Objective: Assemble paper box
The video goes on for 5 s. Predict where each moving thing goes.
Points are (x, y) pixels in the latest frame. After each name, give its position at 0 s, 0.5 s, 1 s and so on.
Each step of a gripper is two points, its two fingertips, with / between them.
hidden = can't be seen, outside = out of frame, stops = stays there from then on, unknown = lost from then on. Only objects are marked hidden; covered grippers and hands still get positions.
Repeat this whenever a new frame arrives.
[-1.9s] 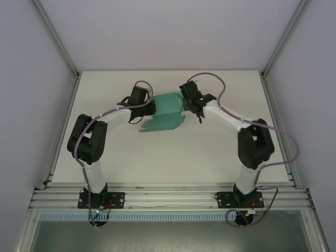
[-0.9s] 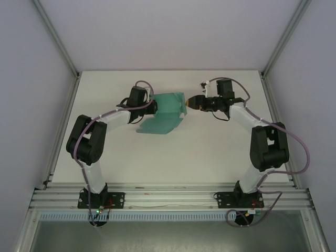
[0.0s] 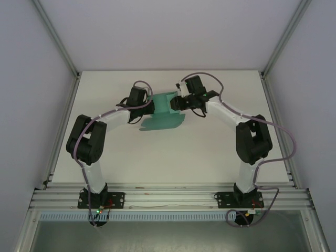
green paper box: (163, 111) (167, 111) (169, 111) (171, 111) (171, 112) (170, 113) (170, 142) (173, 137) (173, 133) (172, 133) (171, 131)
robot's left gripper: (154, 106)/(155, 106) (155, 107)/(156, 107) (159, 107)/(159, 107) (161, 105)/(162, 105) (159, 106)/(160, 106) (160, 105)/(160, 105) (167, 128)/(168, 129) (168, 127)/(168, 128) (166, 122)/(167, 125) (168, 115)/(175, 128) (160, 101)/(172, 113)
robot's right gripper: (171, 105)/(176, 102) (175, 103)/(178, 101) (183, 101)/(184, 101) (185, 100)/(188, 99) (177, 97)/(190, 91) (183, 97)/(202, 92) (200, 108)/(219, 107) (203, 111)/(222, 110) (204, 111)/(223, 111) (203, 113)/(222, 112) (197, 116)/(214, 112)

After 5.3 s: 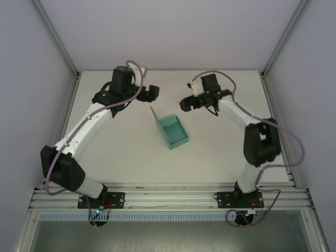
green paper box: (171, 130) (171, 130) (168, 130) (165, 124) (163, 111) (169, 111) (173, 111) (173, 111) (174, 111) (175, 109) (175, 107)
robot's left gripper: (139, 84)/(157, 90) (121, 112)/(137, 110) (122, 111)/(138, 108) (122, 111)/(138, 109) (122, 112)/(138, 109) (122, 113)/(138, 110) (129, 113)/(144, 111) (136, 115)/(150, 114) (141, 114)/(154, 113) stops
robot's right gripper: (181, 106)/(192, 97) (167, 118)/(167, 108) (170, 122)/(169, 116) (171, 122)/(171, 121) (177, 120)/(178, 120) (184, 124)/(185, 124) (180, 125)/(187, 122) (181, 116)/(191, 114) (184, 116)/(187, 116) stops

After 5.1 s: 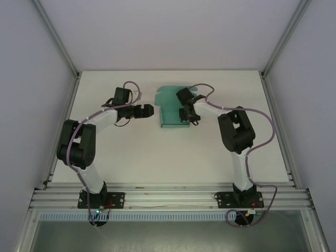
green paper box: (175, 107) (178, 107) (180, 107) (181, 110) (181, 111) (182, 112) (180, 108) (169, 98) (167, 96) (166, 96) (171, 103)
robot's left gripper: (141, 112)/(154, 112) (141, 112)/(154, 111) (141, 112)/(153, 112) (140, 112)/(154, 112) (143, 104)/(157, 105) (144, 105)/(157, 106) (142, 109)/(156, 109) (159, 100)/(167, 101) (155, 97)/(165, 97) (154, 100)/(165, 100) (131, 112)/(146, 109)
robot's right gripper: (185, 119)/(187, 119) (188, 119)/(189, 119) (191, 121)/(192, 120) (186, 124)/(193, 121) (184, 115)/(195, 113) (190, 123)/(194, 122) (189, 119)/(190, 119) (173, 103)/(173, 103) (168, 99)/(168, 99) (171, 100)/(171, 100) (187, 117)/(188, 117)

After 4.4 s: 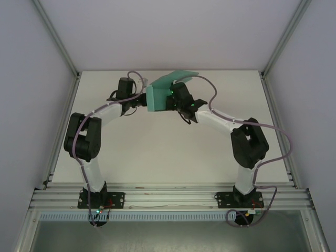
green paper box: (165, 94) (170, 102) (176, 110) (180, 116) (180, 116) (182, 114) (182, 110) (178, 106) (176, 103) (178, 103) (179, 103)
robot's left gripper: (153, 98)/(164, 98) (133, 112)/(147, 109) (129, 108)/(144, 105) (132, 108)/(147, 107) (134, 107)/(149, 108) (135, 107)/(150, 108) (140, 106)/(154, 107) (162, 96)/(169, 100) (160, 90)/(167, 93) (155, 92)/(165, 93) (133, 99)/(149, 98)
robot's right gripper: (168, 100)/(169, 99) (187, 112)/(187, 111) (189, 127)/(191, 126) (184, 121)/(194, 117) (188, 122)/(195, 120) (192, 124)/(193, 124) (188, 111)/(189, 111) (177, 105)/(178, 105) (173, 97)/(174, 97) (177, 98)/(177, 98) (193, 104)/(193, 104)

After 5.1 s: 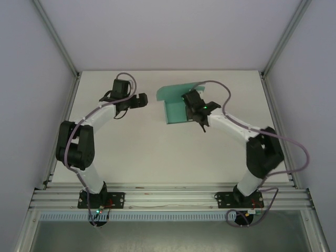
green paper box: (180, 103) (181, 108) (183, 112) (184, 114) (185, 114) (188, 110) (190, 108) (191, 110) stops
robot's left gripper: (130, 101)/(146, 100) (130, 105)/(146, 104) (136, 103)/(151, 104) (138, 102)/(153, 104) (140, 104)/(154, 106) (142, 105)/(156, 106) (143, 106)/(157, 107) (141, 105)/(155, 106) (143, 103)/(157, 105) (163, 90)/(171, 100) (175, 94)/(178, 103)
robot's right gripper: (193, 110)/(194, 110) (192, 127)/(195, 125) (189, 117)/(200, 115) (191, 123)/(198, 123) (195, 128)/(197, 128) (198, 125)/(199, 125) (201, 125)/(201, 125) (194, 126)/(201, 124) (192, 118)/(206, 115) (203, 105)/(216, 96) (204, 104)/(209, 98)

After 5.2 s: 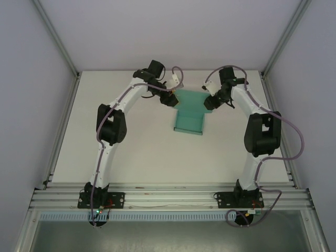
green paper box: (191, 112) (191, 111) (188, 106) (184, 104) (181, 102) (177, 107) (173, 112) (171, 113) (170, 112) (171, 112) (172, 111)
robot's left gripper: (178, 97)/(180, 103) (178, 99)/(178, 99) (177, 93)/(177, 93) (174, 89)/(174, 89) (172, 92)/(172, 92) (168, 103)/(170, 103) (153, 106)/(169, 106) (148, 93)/(163, 89) (155, 111)/(165, 107) (158, 114)/(166, 111) (160, 111)/(163, 109)
robot's right gripper: (205, 105)/(208, 101) (206, 104)/(207, 103) (204, 99)/(204, 98) (197, 94)/(198, 94) (192, 96)/(192, 96) (190, 103)/(191, 103) (185, 107)/(186, 107) (184, 107)/(184, 107) (180, 117)/(185, 114) (180, 124)/(191, 116) (186, 102)/(201, 101)

